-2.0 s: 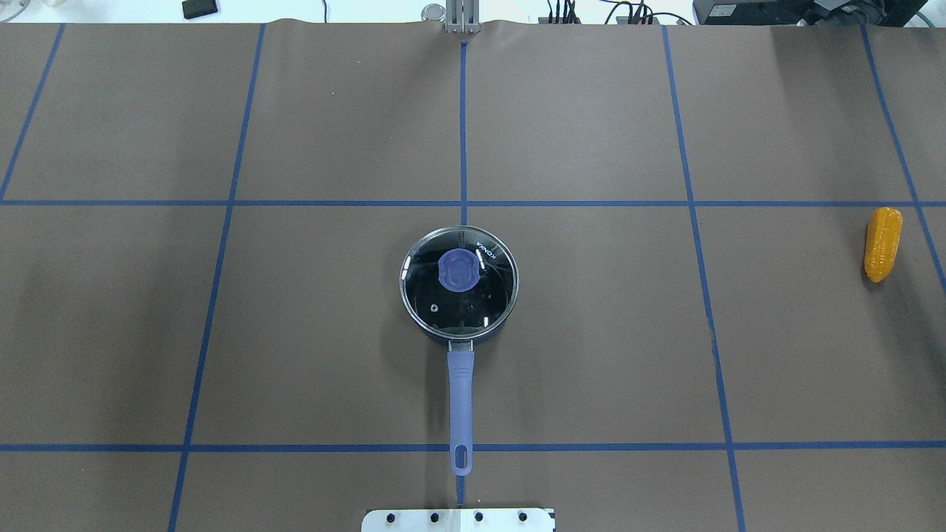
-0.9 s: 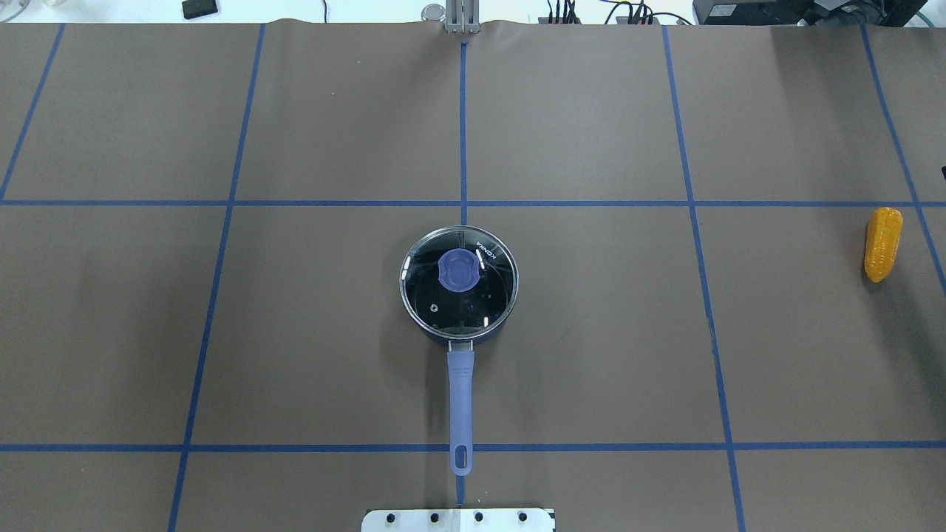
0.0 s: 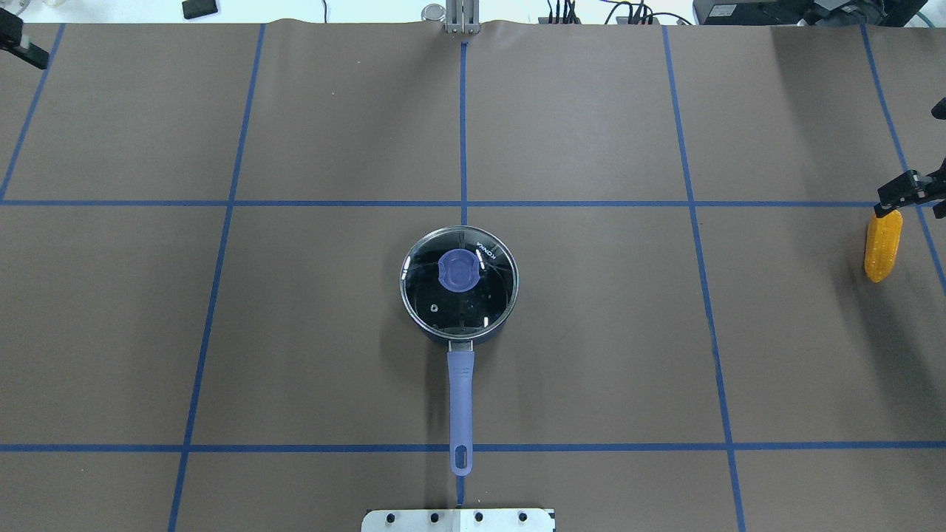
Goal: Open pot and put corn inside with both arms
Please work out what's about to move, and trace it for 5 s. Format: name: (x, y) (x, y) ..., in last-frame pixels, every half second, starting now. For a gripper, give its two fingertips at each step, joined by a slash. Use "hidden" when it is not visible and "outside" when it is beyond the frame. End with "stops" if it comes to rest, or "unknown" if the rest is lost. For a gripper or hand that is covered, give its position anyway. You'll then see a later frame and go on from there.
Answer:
yellow corn cob: (882, 244) (882, 244) (882, 244) (882, 244) (880, 244) (878, 245) (869, 229) (845, 178) (828, 121) (819, 87) (816, 78)
robot's left gripper: outside/(43, 63) (113, 92)/(171, 78) (211, 132)/(271, 116) (269, 162)/(331, 146) (277, 166)/(338, 150) (285, 171)/(346, 157) (295, 172)/(357, 158) (350, 201)/(413, 187) (394, 239)/(456, 229) (418, 264)/(480, 258) (434, 275)/(494, 270)
robot's right gripper: (880, 212)/(935, 213) (874, 221)/(928, 222) (872, 226)/(927, 226) (865, 231)/(919, 232) (857, 233)/(909, 233) (861, 234)/(892, 234) (856, 223)/(877, 223) (832, 170)/(854, 171) (809, 107)/(834, 108) (803, 67)/(831, 69) (801, 62)/(829, 65)

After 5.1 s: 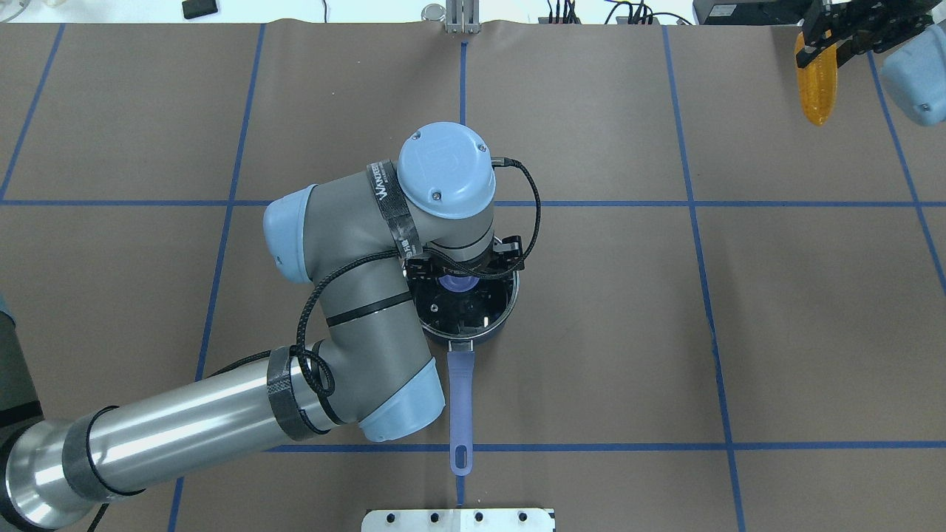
glass lid with blue knob: (460, 281) (464, 281) (465, 278) (457, 261) (369, 240) (268, 226) (204, 221) (161, 228) (133, 247) (114, 261) (112, 262)
yellow corn cob: (816, 78) (816, 78) (816, 77) (812, 74) (743, 93) (642, 135) (561, 197) (510, 241) (484, 267) (467, 284) (466, 287)
robot's left gripper: (437, 275)/(497, 271) (442, 276)/(496, 273) (447, 273)/(486, 272) (441, 255)/(480, 253) (340, 228)/(382, 231) (242, 211)/(282, 219) (177, 208)/(213, 219) (128, 210)/(160, 223) (95, 241)/(123, 253) (86, 249)/(115, 261) (86, 249)/(114, 261)
robot's right gripper: (801, 62)/(828, 65) (801, 62)/(828, 65) (801, 61)/(829, 64) (799, 59)/(827, 63) (739, 60)/(766, 68) (629, 118)/(655, 127) (543, 174)/(571, 183) (487, 231)/(515, 239) (465, 257)/(492, 263) (460, 258)/(486, 264) (457, 261)/(483, 267)

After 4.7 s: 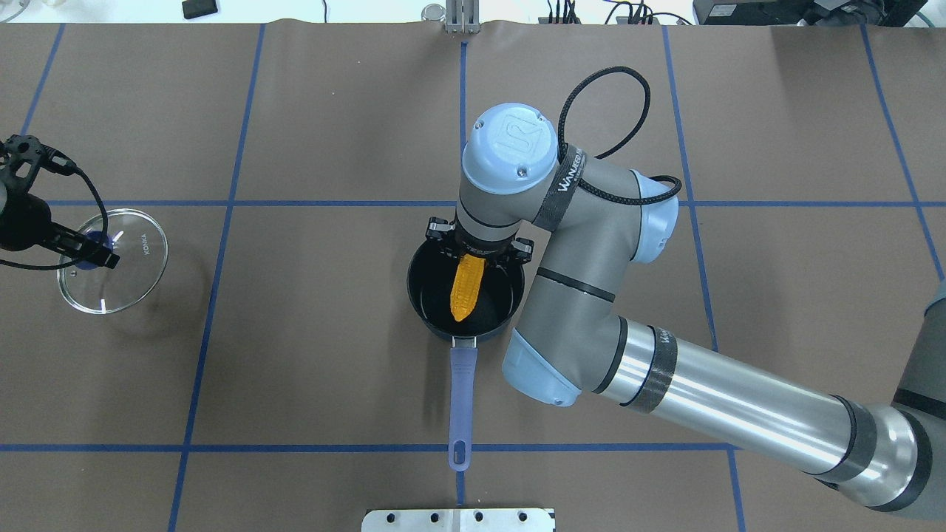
robot's left gripper: (85, 249)/(114, 261) (85, 250)/(114, 262) (83, 253)/(112, 264) (84, 251)/(113, 263) (85, 252)/(114, 263) (84, 251)/(115, 263) (82, 242)/(122, 259) (48, 205)/(93, 220) outside outside outside
robot's right gripper: (460, 259)/(486, 265) (453, 259)/(482, 265) (432, 240)/(490, 254) (430, 224)/(489, 239) (433, 224)/(491, 238) (433, 220)/(492, 235) (448, 201)/(506, 218) (551, 131)/(609, 146) (699, 79)/(756, 86) (818, 80)/(874, 86) (906, 119)/outside

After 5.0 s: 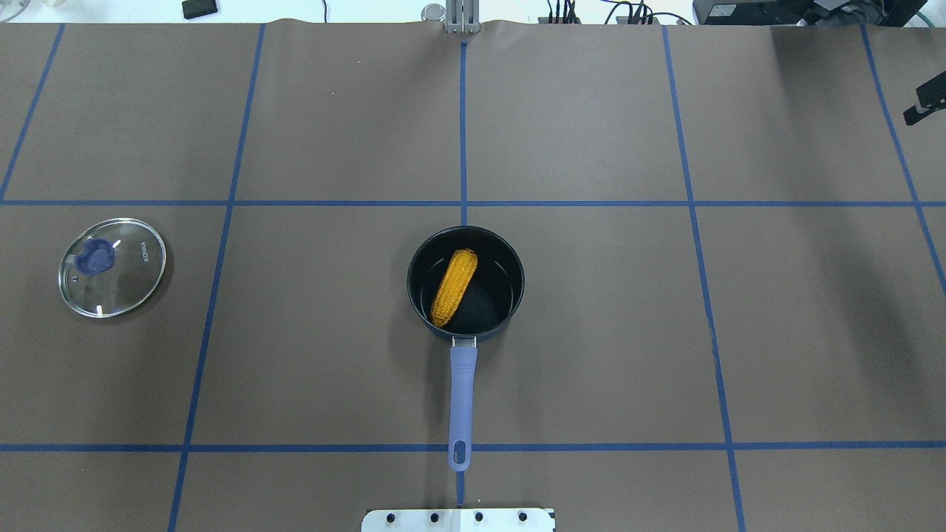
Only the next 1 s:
robot's right gripper: (907, 119)/outside (936, 127)/outside outside

